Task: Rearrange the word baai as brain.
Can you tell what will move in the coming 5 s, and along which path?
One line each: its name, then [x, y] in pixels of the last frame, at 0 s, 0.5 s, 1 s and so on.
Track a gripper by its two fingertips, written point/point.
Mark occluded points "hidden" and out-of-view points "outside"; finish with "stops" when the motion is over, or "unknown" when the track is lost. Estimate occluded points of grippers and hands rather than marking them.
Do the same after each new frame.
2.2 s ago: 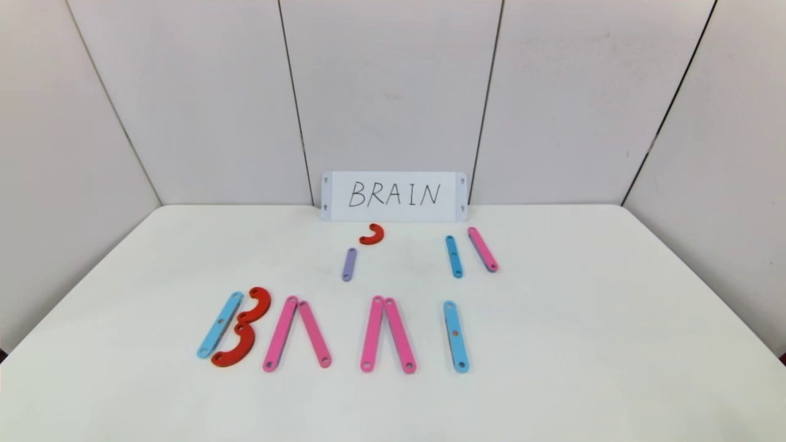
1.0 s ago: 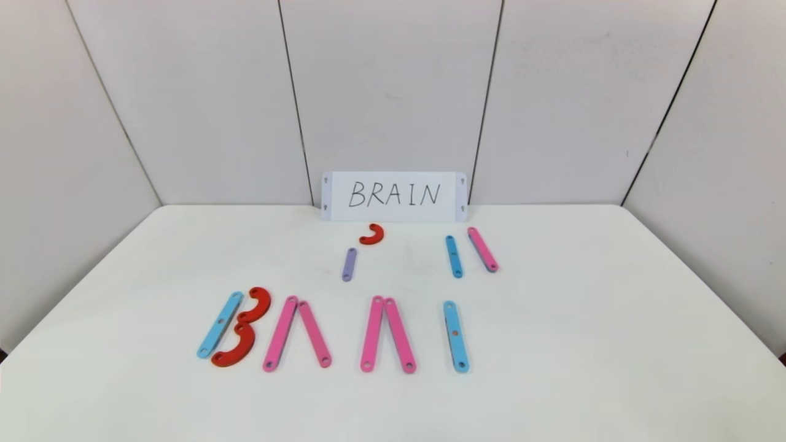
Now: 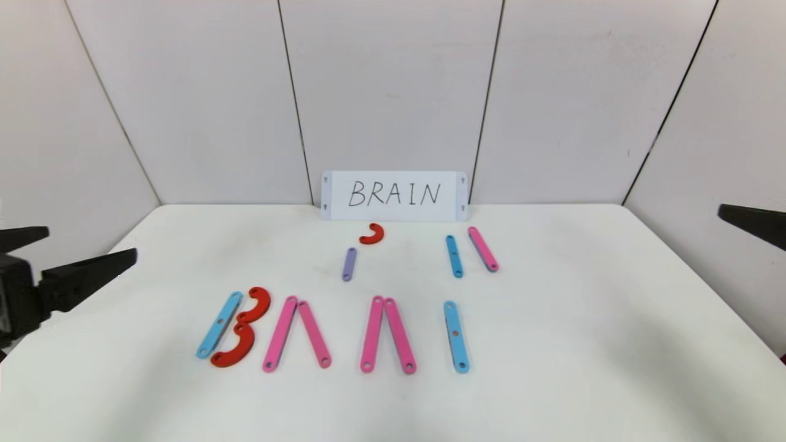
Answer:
long pink strip: [280, 334] [280, 334] [280, 334] [280, 334] [280, 334] [280, 334] [281, 334] [283, 335] [289, 308] [293, 265] [288, 241]
robot's left gripper: [52, 241]/[134, 259] [177, 270]/[235, 296] [227, 305]/[276, 333] [253, 320]/[300, 348] [257, 329]/[304, 355] [258, 332]/[306, 356] [264, 337]/[294, 352] [276, 342]/[283, 346] [279, 331]/[287, 334] [288, 265]/[295, 266] [284, 248]/[291, 249]
robot's right gripper: [729, 207]/outside [603, 206]/[665, 199] [558, 233]/[609, 225] [554, 237]/[605, 230] [555, 238]/[605, 231] [553, 241]/[604, 234] [553, 242]/[603, 235] stops

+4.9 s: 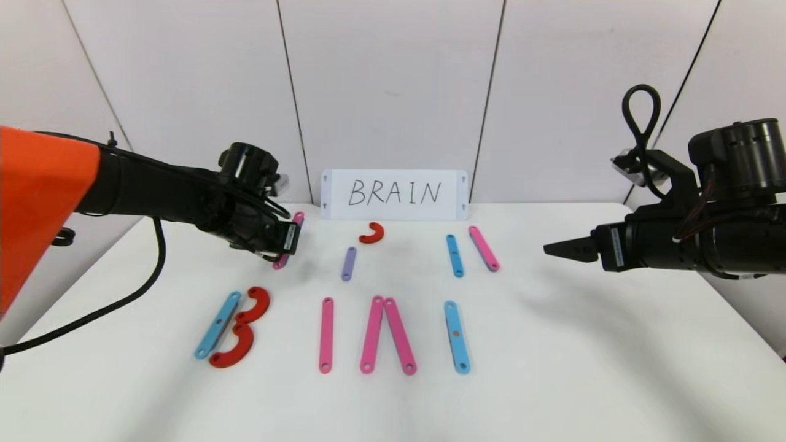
long pink strip: [289, 241] [283, 242] [278, 243] [273, 245] [268, 246] stops
robot's left gripper: [284, 248]/[291, 248] [281, 253]/[288, 253] [275, 250]/[282, 250] [267, 252]/[275, 251] [263, 251]/[270, 249] [255, 253]/[278, 248] [241, 251]/[288, 242] [248, 265]/[302, 259] [263, 305]/[323, 308] [282, 316]/[339, 320] [286, 324]/[343, 328]

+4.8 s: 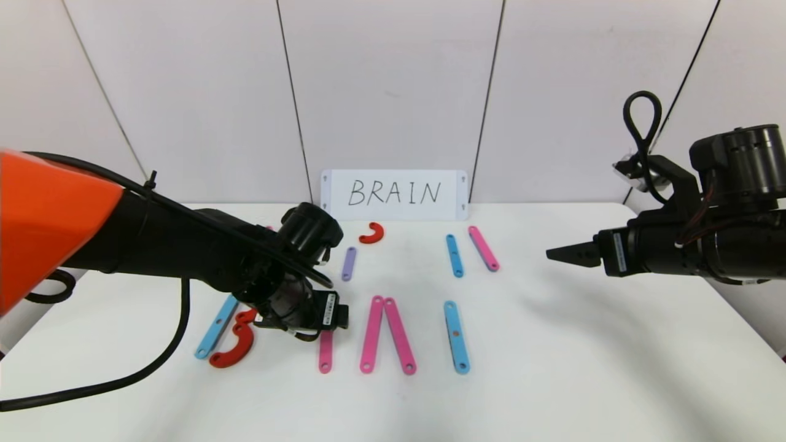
narrow pink strip: [327, 335] [327, 335] [316, 335] [321, 317] [345, 272] [377, 251] [400, 250] [412, 252] [418, 254] [424, 256] [441, 263]
robot's left gripper: [285, 321]/[342, 325] [292, 327]/[339, 331] [311, 330]/[320, 331] [315, 316]/[323, 317] [340, 259]/[347, 259] [375, 240]/[382, 240] [399, 239]/[406, 238] [408, 246]/[414, 245] [411, 251]/[418, 250] [415, 253]/[426, 251] [401, 255]/[441, 248]
robot's right gripper: [553, 253]/[604, 245] [554, 252]/[605, 244] [554, 253]/[605, 245] [554, 253]/[605, 245] [558, 250]/[609, 243] [569, 237]/[621, 232] stops

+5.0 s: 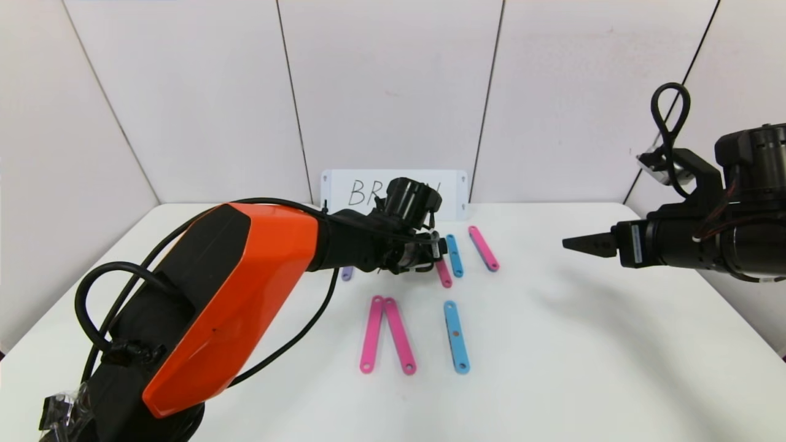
long pink strip: hidden hidden [267, 247] [267, 247] [267, 247] [267, 247] [267, 247] [269, 248] [273, 250] [277, 252] [283, 280]
robot's left gripper: [401, 255]/[441, 248] [399, 255]/[444, 248] [380, 227]/[427, 220] [313, 213]/[360, 206] [256, 229]/[304, 222] [236, 242]/[284, 236] [242, 247]/[288, 239] [249, 248]/[282, 243] [262, 248]/[269, 246] [269, 244]/[276, 243] [281, 279]/[290, 278]
robot's right gripper: [570, 242]/[622, 237] [570, 243]/[622, 238] [567, 242]/[617, 238] [564, 247]/[614, 241] [562, 250]/[612, 244] stops

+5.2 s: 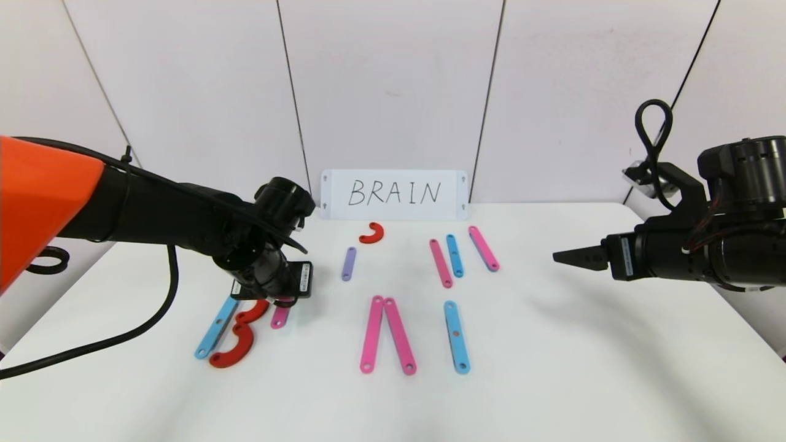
long pink strip: [286, 296] [288, 311] [289, 322] [289, 329] stops
robot's left gripper: [283, 294]/[292, 293] [288, 309]/[296, 309] [287, 322]/[296, 322] [285, 325]/[299, 325] [269, 322]/[319, 323] [281, 295]/[337, 296] [310, 241]/[361, 247] [344, 226]/[387, 237] [359, 224]/[399, 235] [361, 229]/[399, 239] [365, 233]/[393, 241]

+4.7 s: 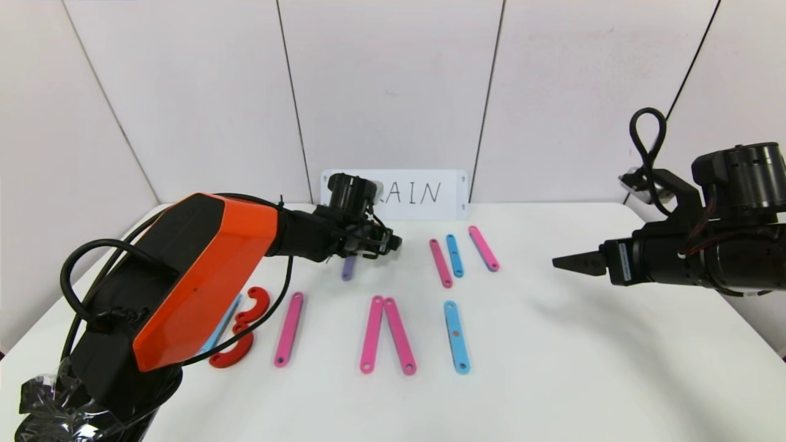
small red curved piece: hidden hidden hidden hidden hidden [334, 264] [329, 278] [324, 293] [322, 301] stops
robot's left gripper: [361, 230]/[398, 241] [372, 236]/[385, 240] [375, 237]/[381, 239] [373, 235]/[379, 237] [362, 230]/[369, 232] [336, 260]/[344, 261] [323, 282]/[331, 283] [322, 293]/[330, 294] [322, 297]/[330, 297] stops

